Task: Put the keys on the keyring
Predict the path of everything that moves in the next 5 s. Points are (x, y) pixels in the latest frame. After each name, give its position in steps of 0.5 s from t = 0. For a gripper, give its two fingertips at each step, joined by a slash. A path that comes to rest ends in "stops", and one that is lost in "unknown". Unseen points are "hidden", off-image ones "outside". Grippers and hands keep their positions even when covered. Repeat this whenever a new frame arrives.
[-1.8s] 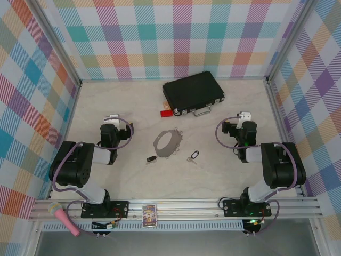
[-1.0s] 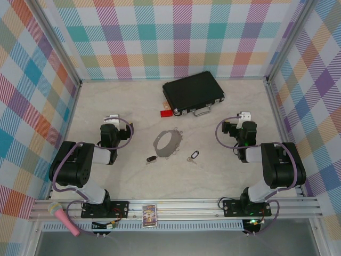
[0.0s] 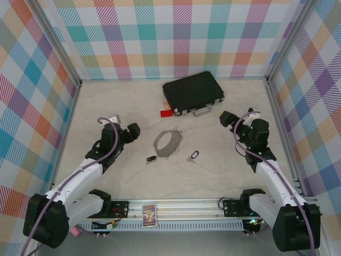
metal keyring plate with small rings: (168, 143) (168, 143) (168, 143) (168, 143) (169, 142) (171, 139) (174, 133) (176, 132) (175, 139) (178, 142) (179, 141)
robot's left gripper: (121, 131)/(135, 126) (150, 149)/(159, 149) (166, 155)/(171, 156) (165, 157)/(168, 157) (165, 157)/(165, 157) (169, 137)/(169, 137) (166, 122)/(167, 122) (172, 121)/(172, 121) (174, 123)/(174, 123) (175, 123)/(175, 123) (175, 125)/(176, 125)
robot's right gripper: (223, 112)/(236, 118) (208, 121)/(221, 125) (208, 121)/(221, 126) (208, 122)/(221, 126) (205, 124)/(217, 129) (190, 119)/(204, 119) (186, 118)/(192, 116) (179, 120)/(181, 117) (182, 122)/(183, 119) (182, 124)/(183, 121) (179, 126)/(180, 124)

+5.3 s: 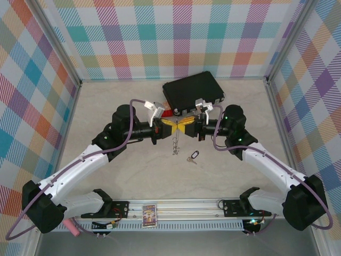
robot's left gripper: (176, 126)/(176, 126) (176, 126)/(176, 126) (168, 115)/(170, 118) (171, 117)/(173, 119) (172, 116)/(173, 118) (174, 118)/(175, 119) (175, 119)/(175, 119) (175, 120)/(175, 121) (172, 123)/(172, 123) (171, 123)/(171, 123) (169, 126)/(169, 126)
robot's right gripper: (178, 126)/(178, 124) (178, 125)/(178, 125) (180, 122)/(180, 122) (179, 118)/(179, 118) (178, 119)/(178, 119) (178, 119)/(178, 119) (178, 119)/(178, 119) (179, 121)/(180, 117) (183, 121)/(186, 116) (187, 126)/(193, 123) (192, 146)/(199, 145)

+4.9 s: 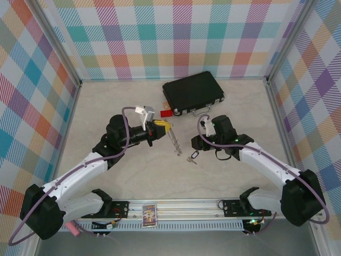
metal keyring plate with small rings: (174, 140) (173, 143) (173, 144) (171, 143) (168, 143) (168, 143) (168, 143) (168, 143) (167, 143) (171, 143) (174, 146)
key with solid black tag: (167, 122) (165, 126) (165, 127) (164, 126) (161, 125) (160, 125) (160, 125) (160, 125) (160, 125) (162, 126) (166, 128)
key with black and white label tag: (193, 157) (193, 157) (191, 153) (188, 148) (188, 148) (188, 148) (188, 148) (188, 147) (189, 146) (195, 148) (199, 152)
robot's left gripper: (169, 125)/(169, 125) (168, 128)/(168, 128) (167, 129)/(167, 129) (166, 129)/(166, 129) (164, 128)/(164, 128) (163, 127)/(163, 128) (163, 128)/(163, 128) (163, 128)/(163, 128) (163, 128)/(163, 128) (166, 128)/(166, 128) (168, 131)/(168, 131)
robot's right gripper: (192, 143)/(198, 141) (191, 154)/(196, 155) (187, 151)/(193, 152) (183, 143)/(190, 143) (186, 139)/(191, 139) (184, 145)/(189, 144) (185, 146)/(189, 145) (186, 146)/(188, 146) (188, 144)/(189, 144) (200, 150)/(200, 150) (201, 154)/(204, 153)

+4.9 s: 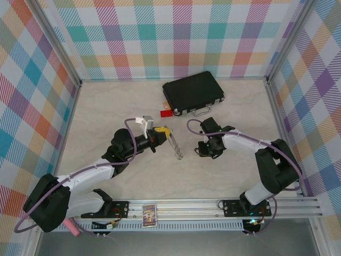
key with black and white label tag: (199, 152) (200, 152) (200, 152) (200, 152) (199, 147) (198, 140) (201, 144) (201, 153) (202, 156) (202, 150) (201, 148)
robot's right gripper: (202, 154)/(203, 154) (198, 144)/(203, 143) (199, 151)/(203, 150) (200, 155)/(203, 154) (202, 155)/(202, 155) (200, 140)/(200, 140) (203, 137)/(203, 137) (202, 156)/(202, 156) (200, 151)/(200, 151) (199, 144)/(199, 144) (197, 143)/(199, 143)

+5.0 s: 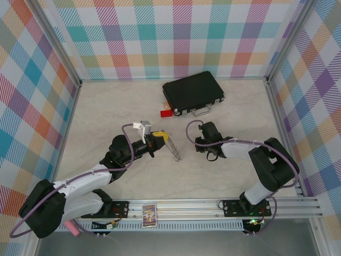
robot's right gripper: (197, 143)/(199, 143) (196, 135)/(202, 135) (196, 138)/(199, 138) (197, 142)/(200, 141) (197, 143)/(199, 143) (198, 143)/(198, 143) (199, 140)/(199, 140) (199, 140)/(199, 140) (199, 138)/(199, 138) (197, 135)/(197, 135) (194, 132)/(194, 132)

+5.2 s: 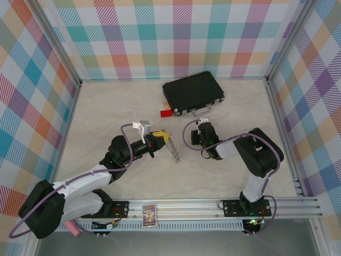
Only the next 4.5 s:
robot's right gripper: (193, 132)/(195, 132) (191, 125)/(196, 124) (192, 124)/(196, 123) (193, 130)/(197, 129) (193, 133)/(196, 133) (194, 133)/(194, 133) (196, 135)/(196, 135) (193, 133)/(193, 133) stops

